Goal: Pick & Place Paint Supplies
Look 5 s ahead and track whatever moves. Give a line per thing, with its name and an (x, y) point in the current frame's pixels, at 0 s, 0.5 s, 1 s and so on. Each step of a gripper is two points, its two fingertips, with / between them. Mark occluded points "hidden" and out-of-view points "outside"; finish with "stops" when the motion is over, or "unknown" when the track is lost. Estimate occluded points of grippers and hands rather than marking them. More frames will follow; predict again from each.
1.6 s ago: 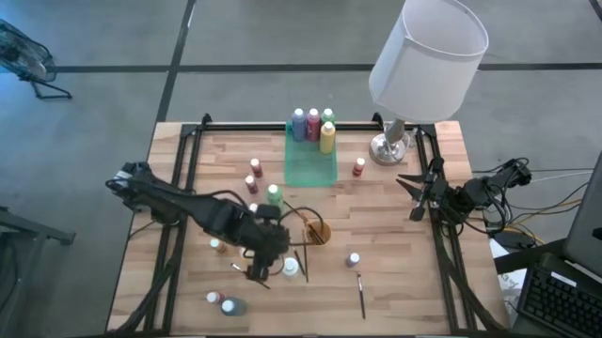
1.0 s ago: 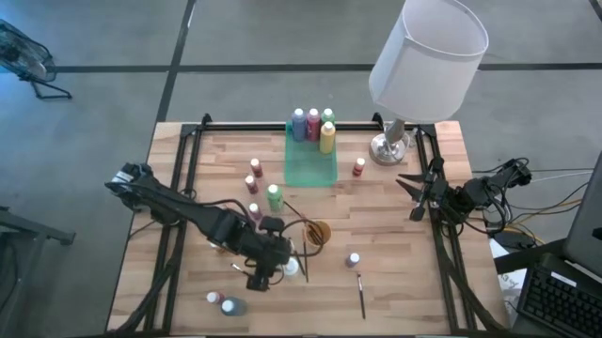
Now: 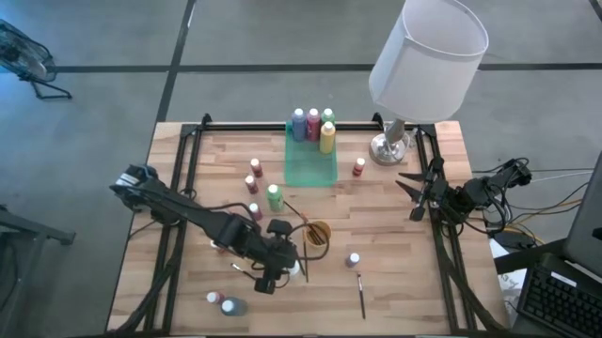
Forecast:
white paint bottle: (291, 268) (291, 268) (291, 268) (290, 265) (285, 250) (284, 220) (287, 177) (296, 138) (305, 133) (310, 134) (313, 137)
robot's left gripper: (293, 259)/(290, 272) (296, 261)/(293, 274) (295, 262)/(293, 272) (293, 261)/(291, 270) (281, 255)/(279, 264) (276, 230)/(275, 240) (282, 157)/(286, 166) (291, 121)/(296, 129) (301, 118)/(307, 124) (305, 118)/(310, 123) (308, 121)/(313, 127)

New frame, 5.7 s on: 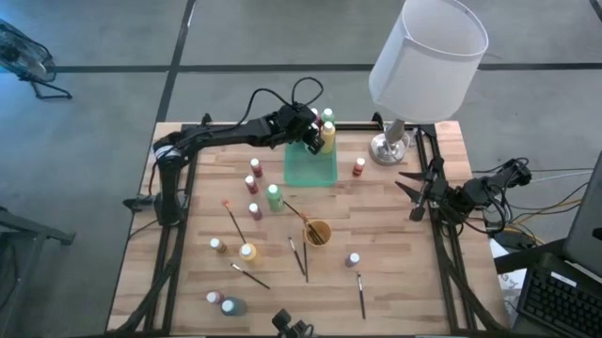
robot's left gripper: (311, 122)/(316, 126) (309, 118)/(315, 123) (312, 119)/(317, 124) (312, 118)/(319, 124) (312, 108)/(319, 115) (308, 113)/(314, 121) (298, 129)/(304, 139) (284, 159)/(288, 170) (263, 175)/(268, 185) (262, 186)/(267, 195) (263, 185)/(267, 195)

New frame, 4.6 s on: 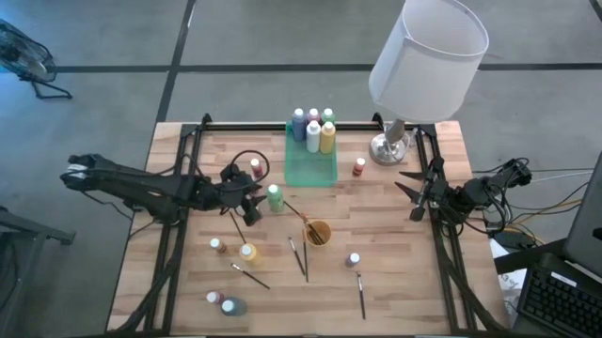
light green paint bottle: (275, 198) (275, 198) (275, 198) (275, 198) (275, 198) (275, 198) (276, 198) (276, 197) (276, 196) (279, 190) (282, 184)
robot's left gripper: (262, 186)/(267, 195) (263, 185)/(268, 195) (263, 187)/(268, 200) (265, 185)/(270, 198) (267, 186)/(272, 198) (268, 183)/(274, 195) (274, 182)/(280, 195) (275, 182)/(279, 190) (275, 183)/(279, 190) (274, 181)/(278, 188) (279, 169)/(283, 177)

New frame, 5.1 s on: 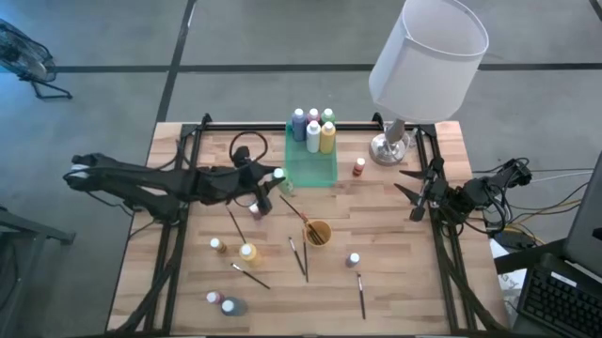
light green paint bottle: (283, 182) (287, 160) (293, 143) (297, 135) (298, 131) (299, 134) stops
robot's left gripper: (280, 165)/(284, 173) (277, 139)/(282, 146) (288, 128)/(293, 135) (298, 117)/(303, 123) (293, 112)/(298, 117) (296, 118)/(301, 122) (298, 120)/(304, 124) (298, 119)/(304, 124) (297, 119)/(304, 125) (295, 115)/(304, 122) (293, 108)/(302, 116)

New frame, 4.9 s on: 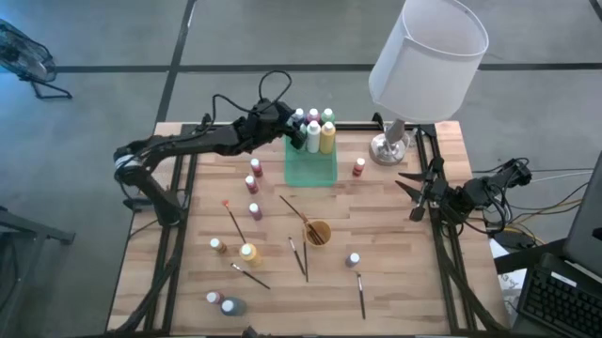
robot's left gripper: (294, 109)/(303, 117) (283, 122)/(290, 132) (267, 172)/(270, 186) (253, 222)/(251, 238) (229, 255)/(225, 271) (229, 264)/(225, 280) (219, 283)/(213, 298) (222, 293)/(214, 308) (226, 295)/(218, 310) (230, 303)/(222, 318) (231, 300)/(224, 316)

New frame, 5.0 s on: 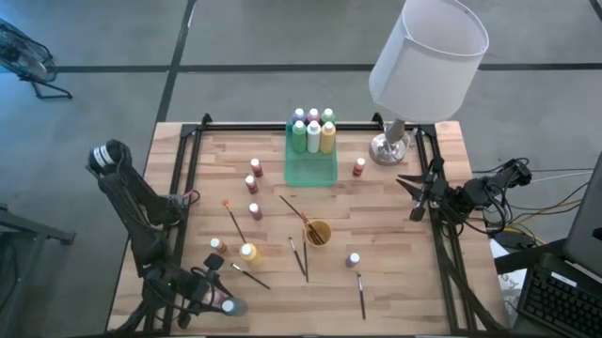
dark gray paint bottle: (233, 307) (233, 307) (234, 307) (235, 307) (236, 306) (237, 306) (246, 297) (263, 281) (280, 265) (287, 236) (293, 206)
robot's left gripper: (231, 300)/(224, 315) (233, 302)/(225, 317) (234, 303)/(226, 318) (233, 306)/(228, 315) (235, 304)/(230, 314) (235, 304)/(231, 313) (238, 307)/(233, 318) (253, 293)/(249, 304) (276, 256)/(275, 267) (286, 226)/(286, 237) (291, 191)/(293, 201)

